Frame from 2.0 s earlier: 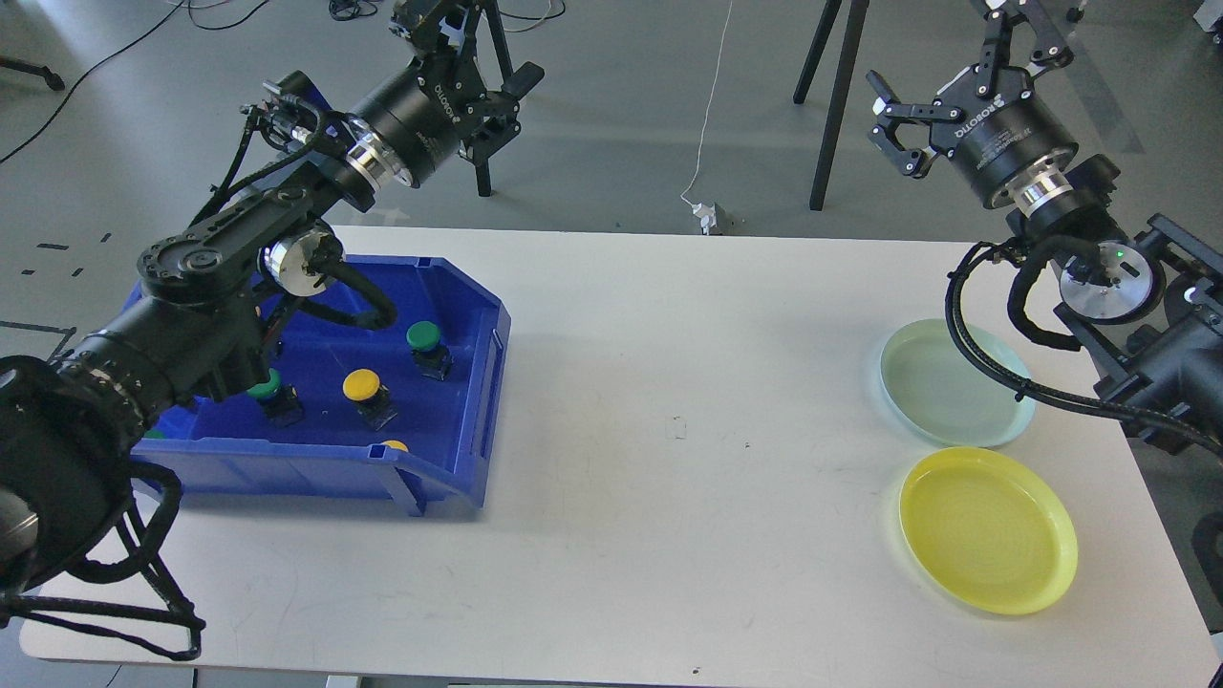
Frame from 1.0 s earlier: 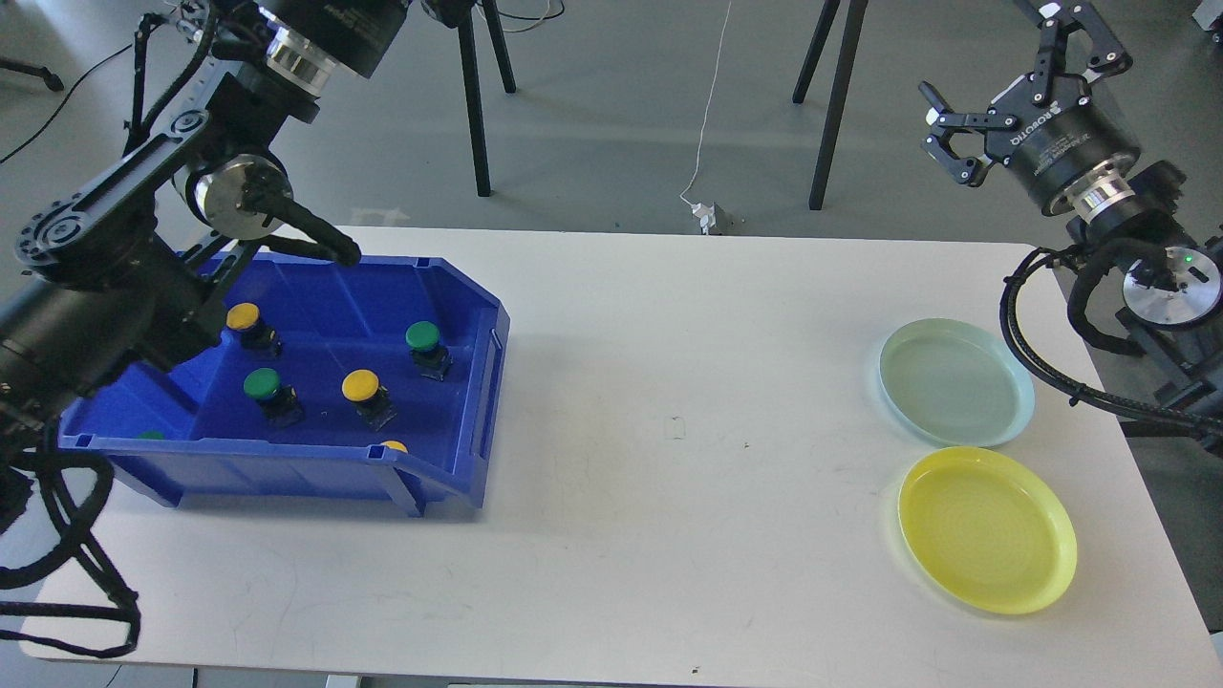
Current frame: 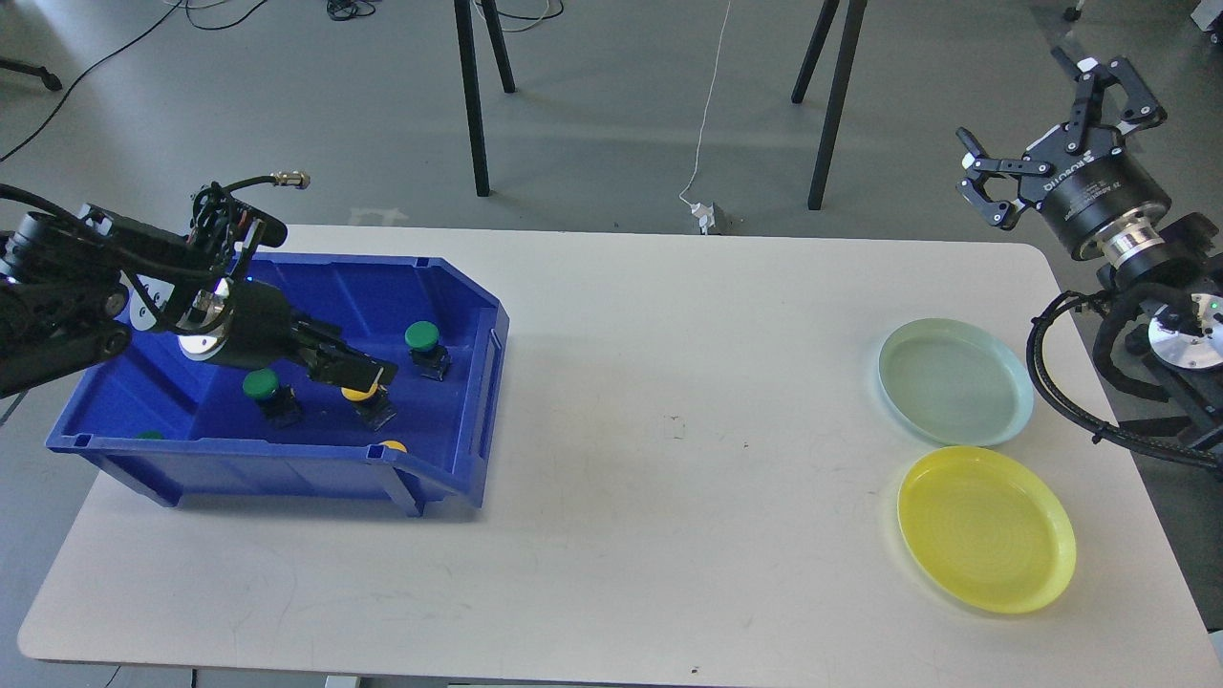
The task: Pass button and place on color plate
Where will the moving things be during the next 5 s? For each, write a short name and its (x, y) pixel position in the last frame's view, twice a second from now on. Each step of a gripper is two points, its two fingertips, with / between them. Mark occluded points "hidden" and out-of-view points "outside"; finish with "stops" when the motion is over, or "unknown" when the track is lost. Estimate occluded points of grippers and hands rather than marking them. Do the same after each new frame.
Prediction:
yellow push button: (369, 398) (369, 398) (371, 398) (367, 382) (397, 262) (596, 155) (645, 151) (642, 151) (638, 149) (635, 145) (667, 143)
robot's left gripper: (379, 371)/(324, 338) (393, 386)/(338, 356) (376, 391)/(344, 373) (347, 387)/(345, 386) (366, 283)/(364, 282) (626, 188)/(625, 191) (634, 177)/(633, 180) (632, 175)/(632, 178) (628, 172)/(628, 176) (626, 170)/(626, 174) (592, 116)/(601, 190)
robot's right gripper: (1052, 54)/(965, 126) (1044, 71)/(958, 142) (1044, 79)/(959, 149) (1041, 97)/(957, 165) (1025, 97)/(942, 167) (941, 89)/(871, 182) (778, 141)/(738, 228) (687, 128)/(662, 211) (676, 115)/(658, 174) (649, 138)/(647, 145) (672, 142)/(672, 143)

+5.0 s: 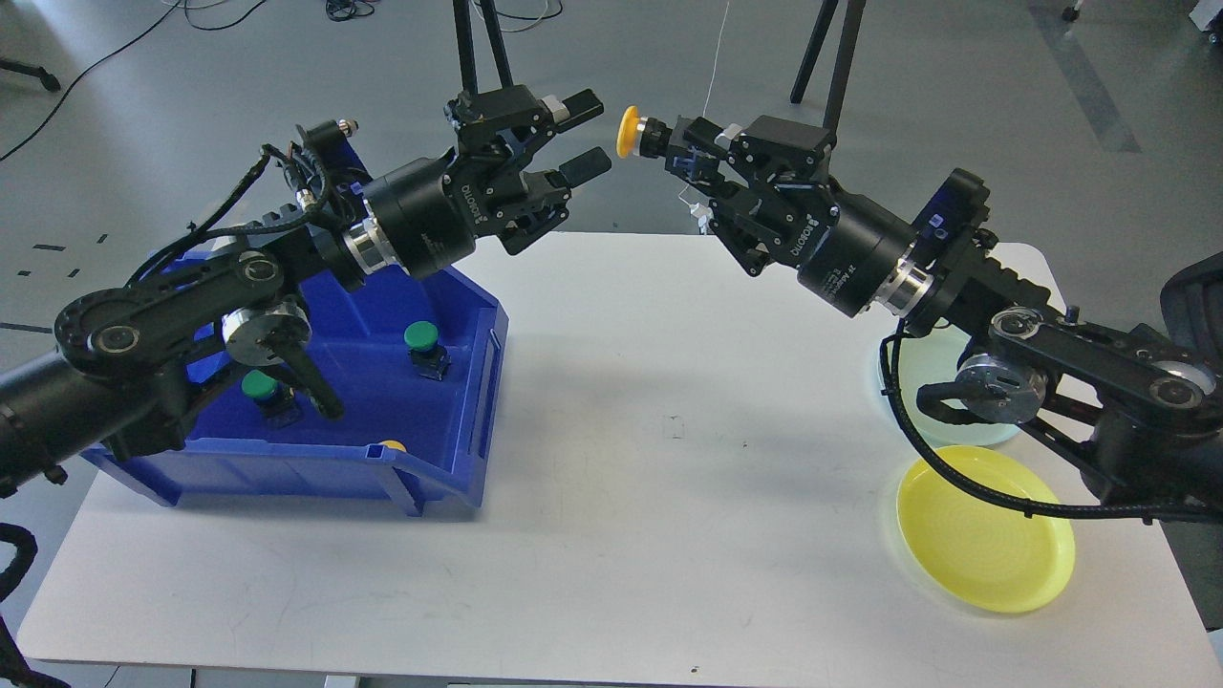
yellow push button: (669, 143) (921, 384) (1010, 531) (1013, 549) stops
green push button: (271, 396) (271, 396) (271, 396) (271, 396) (271, 396) (271, 396) (288, 379) (384, 283) (547, 195) (604, 197) (615, 202)
robot's left gripper: (589, 114)/(599, 188) (471, 24)/(515, 115) (443, 156)/(420, 196) (342, 310)/(283, 291) (271, 376)/(208, 353) (268, 393)/(220, 377) (252, 386)/(249, 385) (303, 297)/(300, 296) (557, 176)/(557, 179) (573, 193)/(573, 197) (574, 197)/(573, 201)
robot's right gripper: (678, 144)/(678, 144) (953, 336)/(953, 336) (1027, 535)/(1006, 545) (1101, 494)/(1004, 526) outside/(1121, 403) outside/(1120, 404) outside/(1118, 410) (1216, 346)/(1096, 386) (954, 146)/(900, 216) (737, 146)/(683, 229) (689, 155)/(635, 246)

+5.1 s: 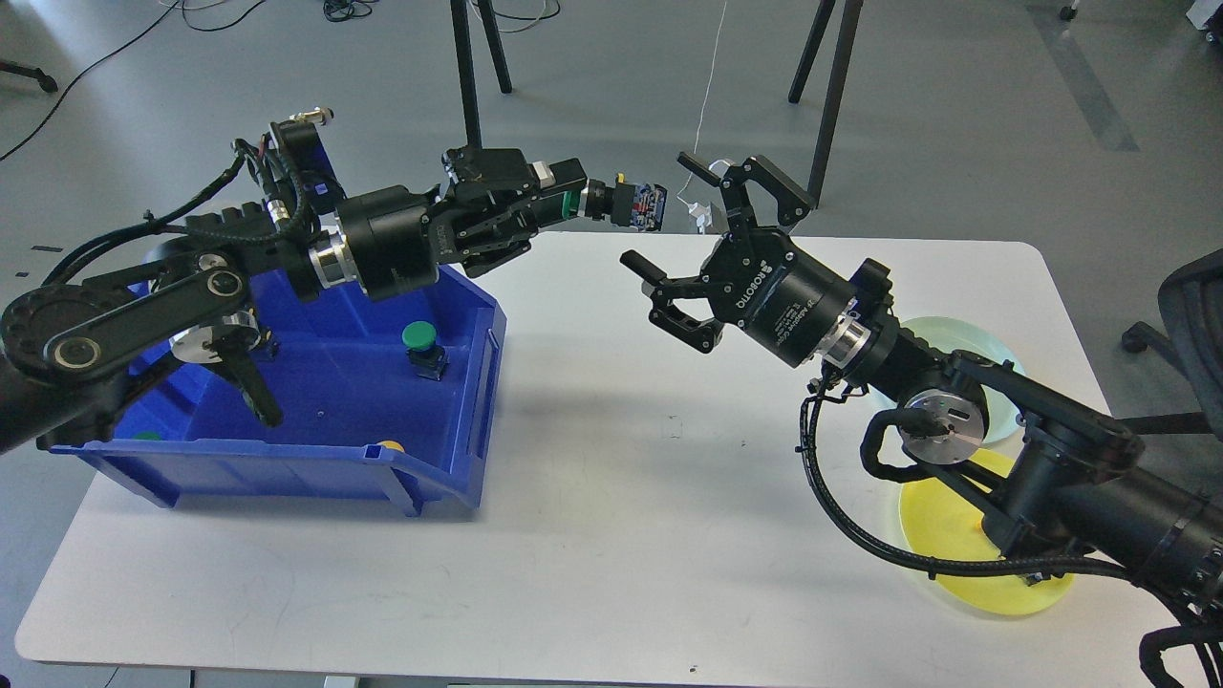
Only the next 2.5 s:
green push button: (615, 203) (615, 203) (615, 203) (612, 206) (696, 233) (966, 291)
robot's left gripper: (574, 199)/(573, 202) (574, 199)/(573, 203) (574, 198)/(573, 202) (573, 184)/(567, 219) (572, 176)/(565, 230) (571, 176)/(564, 231)
robot's right gripper: (678, 159)/(625, 251) (646, 172)/(611, 240) (649, 177)/(625, 222) (635, 198)/(631, 205) (662, 206)/(658, 212) (1009, 266)/(1004, 268)

